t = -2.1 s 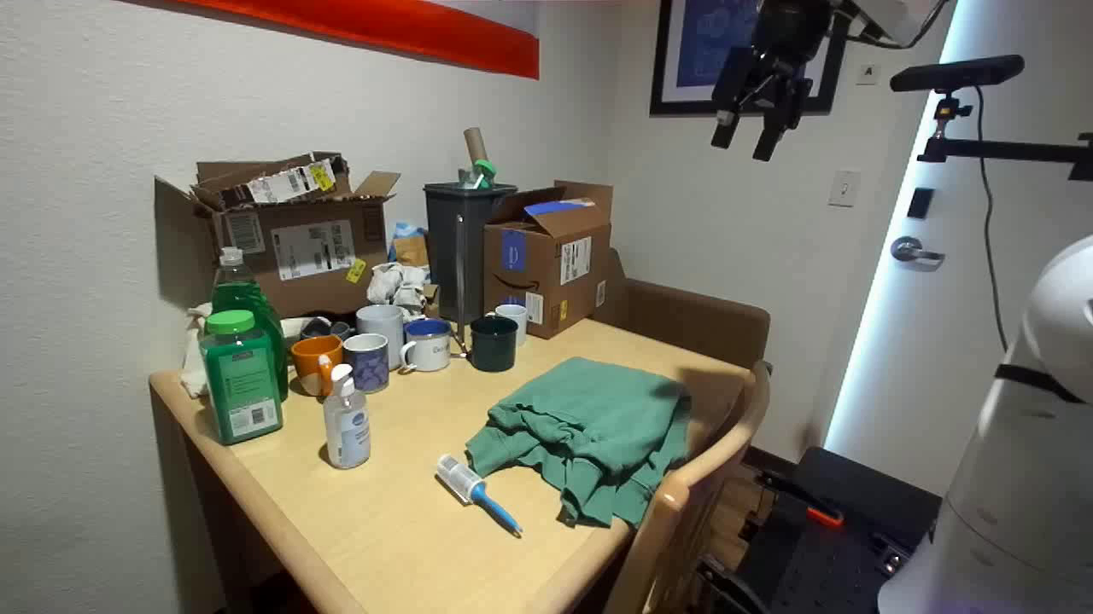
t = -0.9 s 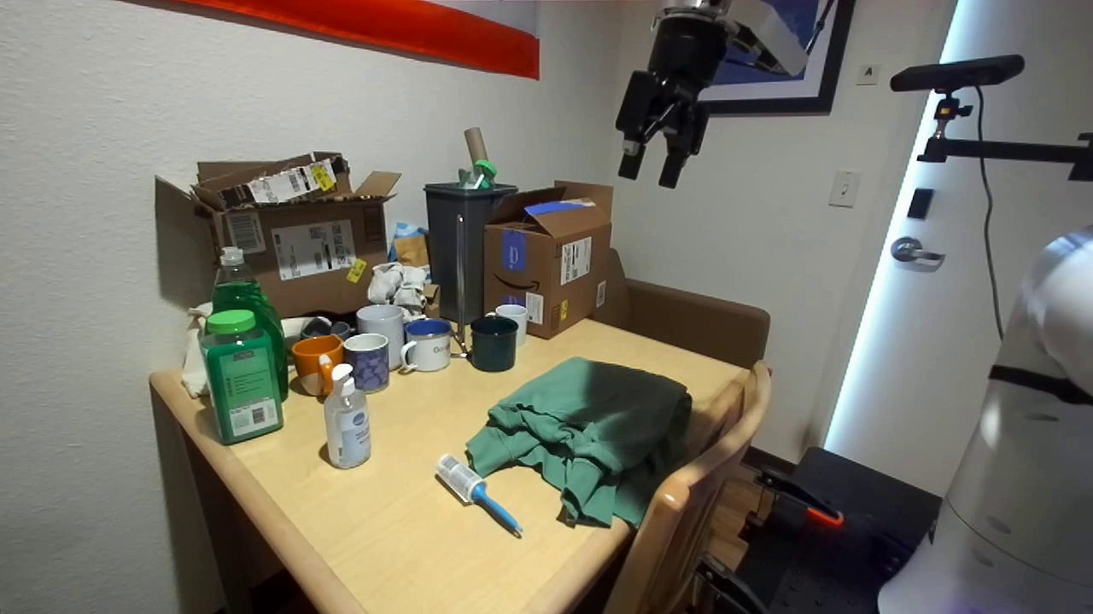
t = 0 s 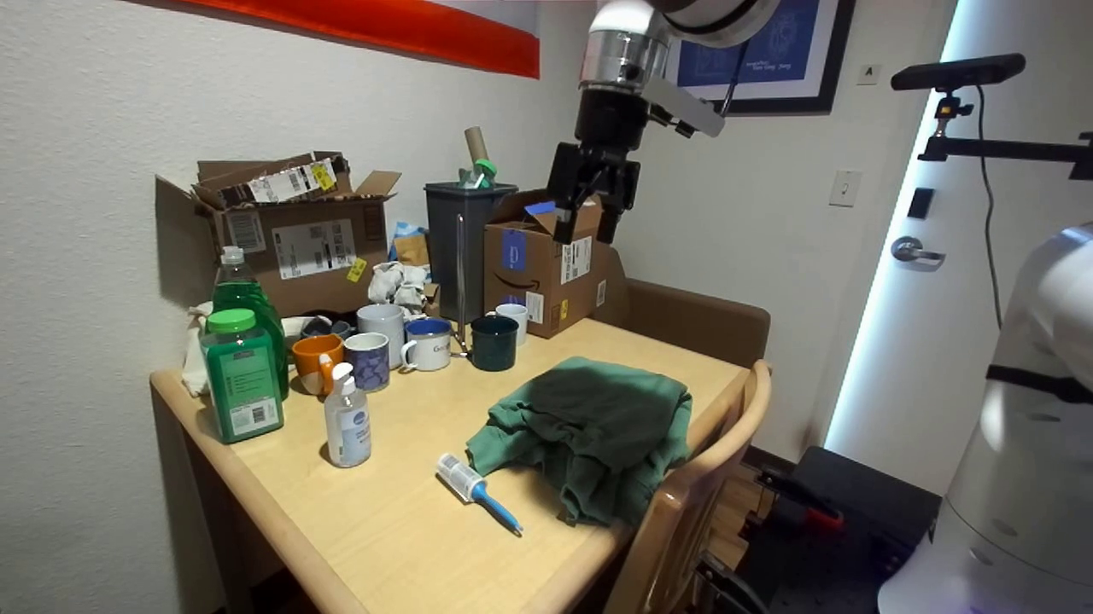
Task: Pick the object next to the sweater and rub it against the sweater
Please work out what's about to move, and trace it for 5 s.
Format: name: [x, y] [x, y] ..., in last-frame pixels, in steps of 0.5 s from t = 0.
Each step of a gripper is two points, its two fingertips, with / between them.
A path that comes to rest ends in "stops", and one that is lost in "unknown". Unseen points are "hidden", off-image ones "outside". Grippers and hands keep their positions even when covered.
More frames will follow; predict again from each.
gripper: [600, 242]/[562, 242] [597, 262]/[559, 262] [566, 328]/[527, 328] [539, 384]/[497, 391] [523, 442]/[479, 460] [519, 455]/[469, 473] [528, 460]/[483, 484] [524, 481]/[478, 506] [517, 497]/[468, 522] [504, 508]/[480, 520] [497, 510]/[490, 513]

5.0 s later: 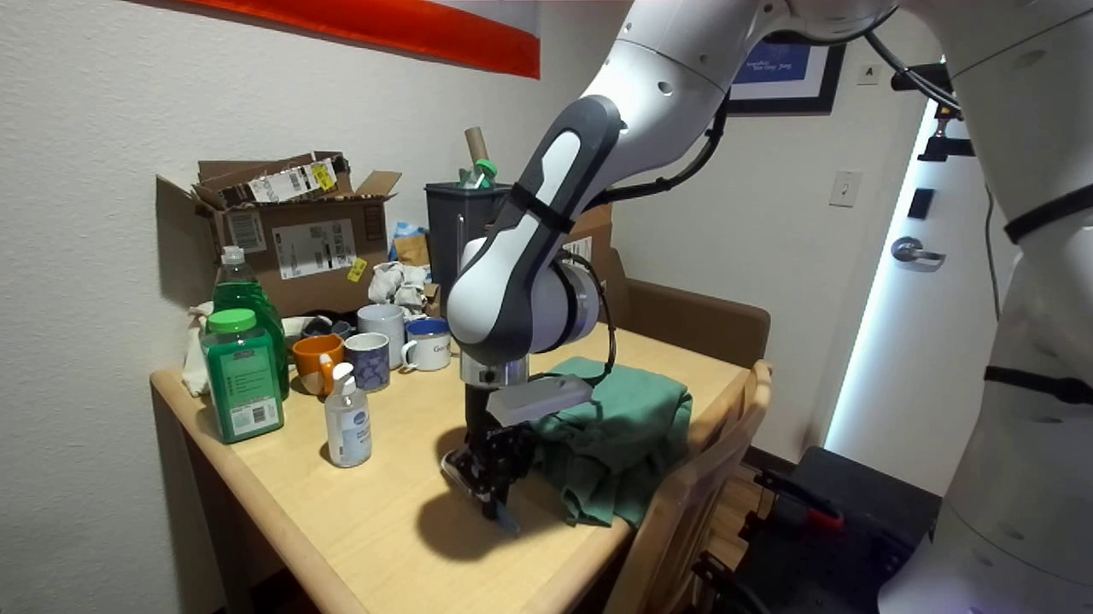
lint roller with blue handle: [476, 489] [475, 473] [499, 441] [526, 423] [541, 420] [554, 420] [565, 420] [568, 414] [569, 413] [566, 420] [563, 427]
gripper: [497, 510]/[490, 513] [496, 498]/[489, 502] [519, 464]/[512, 468] [545, 442]/[537, 445] [575, 434]/[568, 437] [585, 433]/[579, 437] [585, 435]/[579, 439] [592, 428]/[587, 433] [594, 420]/[588, 424] [583, 434]/[578, 438] [582, 440]/[577, 443]

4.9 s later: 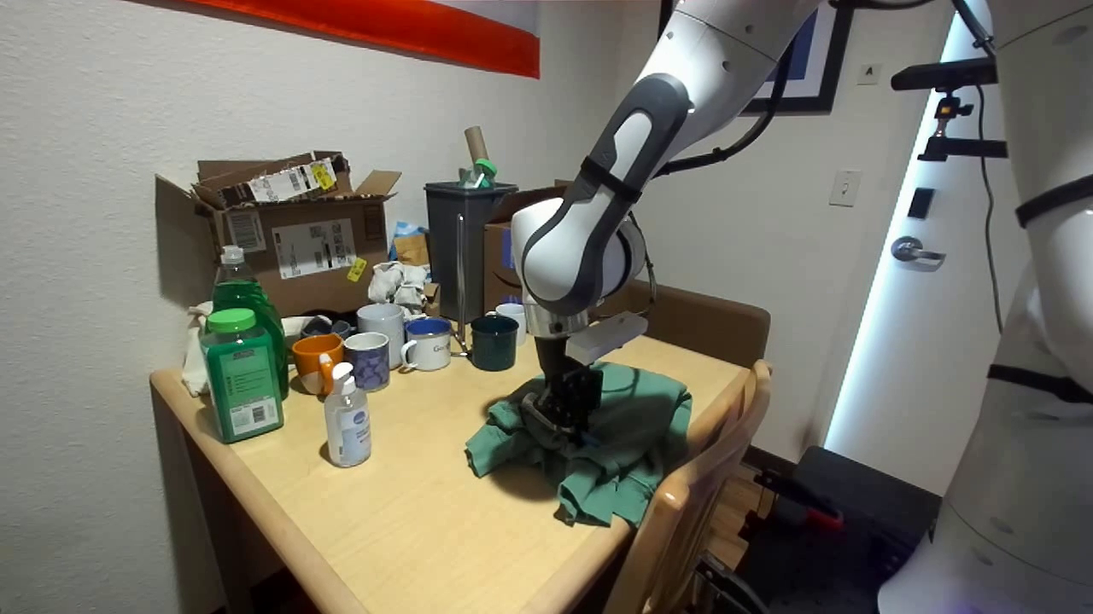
lint roller with blue handle: [562, 428] [568, 423] [584, 416] [594, 416] [598, 416] [607, 411] [616, 406] [622, 398] [632, 392] [639, 391] [647, 388]
gripper: [581, 440]/[576, 444] [586, 437]/[581, 440] [604, 428]/[599, 432] [618, 425]/[614, 429] [619, 435]/[614, 438] [628, 429]/[623, 431] [638, 425]/[633, 427] [641, 413]/[636, 415] [655, 407]/[650, 409] [660, 405]/[656, 408] [668, 402]/[664, 405]

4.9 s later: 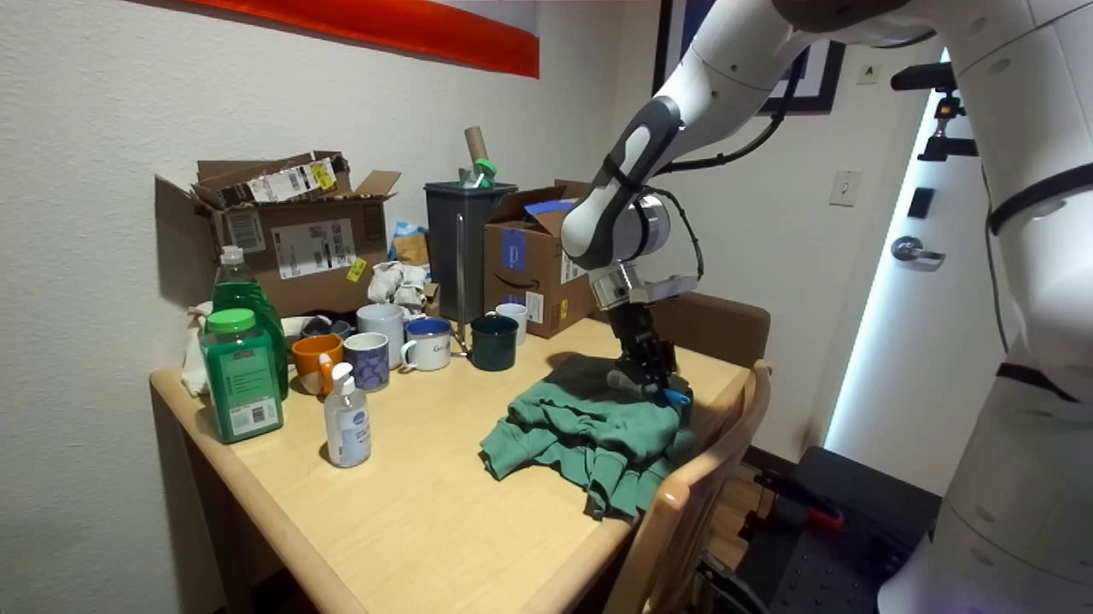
lint roller with blue handle: [646, 389] [656, 385] [666, 372] [658, 375] [650, 378] [632, 385] [604, 394] [584, 406] [594, 406] [605, 406] [616, 405]
gripper: [667, 402]/[662, 405] [679, 399]/[674, 401] [687, 386]/[683, 388] [690, 379]/[686, 381] [674, 390]/[670, 392] [655, 400]/[650, 402] [626, 405]/[622, 408] [607, 420]/[603, 423] [618, 418]/[613, 420] [635, 417]/[630, 419] [639, 425]/[635, 426]

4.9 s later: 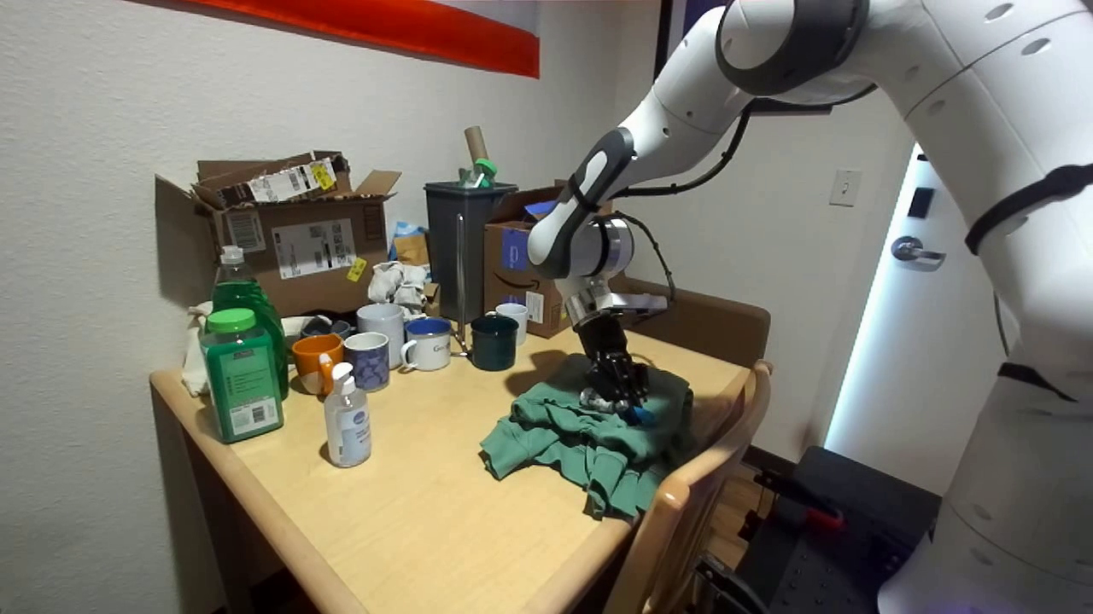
lint roller with blue handle: [615, 406] [621, 401] [628, 396] [632, 393] [635, 390] [639, 387] [647, 382] [655, 377] [665, 371] [677, 366] [667, 370]
gripper: [639, 424]/[634, 425] [649, 423]/[645, 423] [653, 415]/[648, 415] [661, 406]/[657, 405] [661, 406]/[656, 406] [662, 406]/[657, 406] [670, 398]/[665, 397] [678, 392]/[674, 391] [686, 387]/[681, 386] [697, 378]/[692, 377] [690, 385]/[685, 384]

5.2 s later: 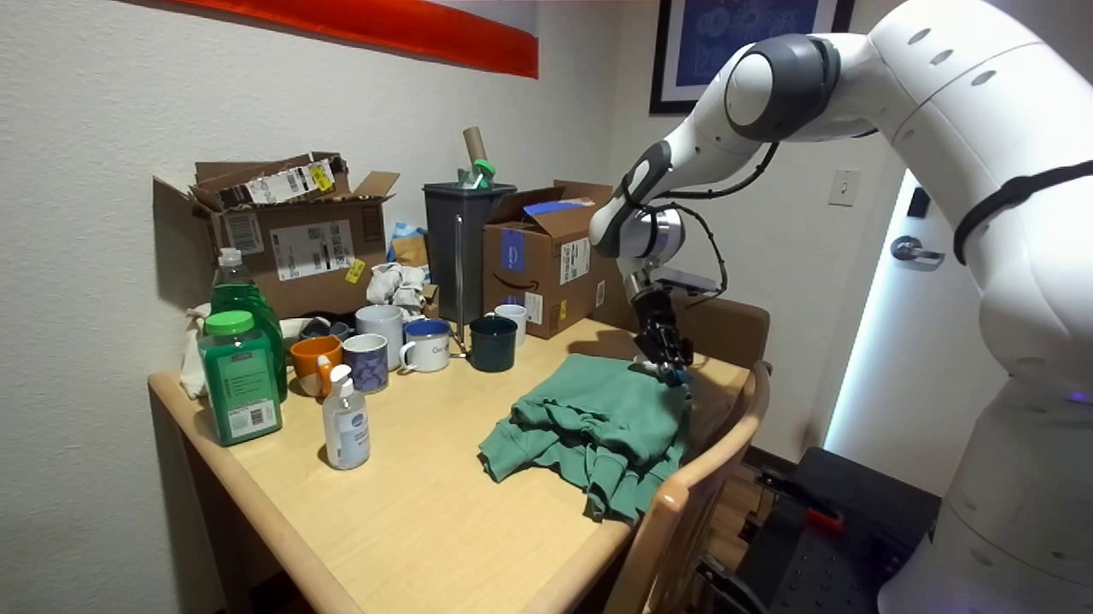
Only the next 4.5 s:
lint roller with blue handle: [659, 373] [640, 375] [621, 386] [609, 395] [598, 404] [588, 413] [578, 416] [566, 417] [556, 421] [550, 426]
gripper: [680, 386]/[676, 386] [659, 389]/[654, 389] [643, 399]/[638, 399] [634, 414]/[629, 415] [623, 421]/[618, 421] [614, 431]/[609, 432] [606, 431]/[601, 433] [593, 435]/[588, 436] [583, 438]/[578, 440] [579, 441]/[574, 443]

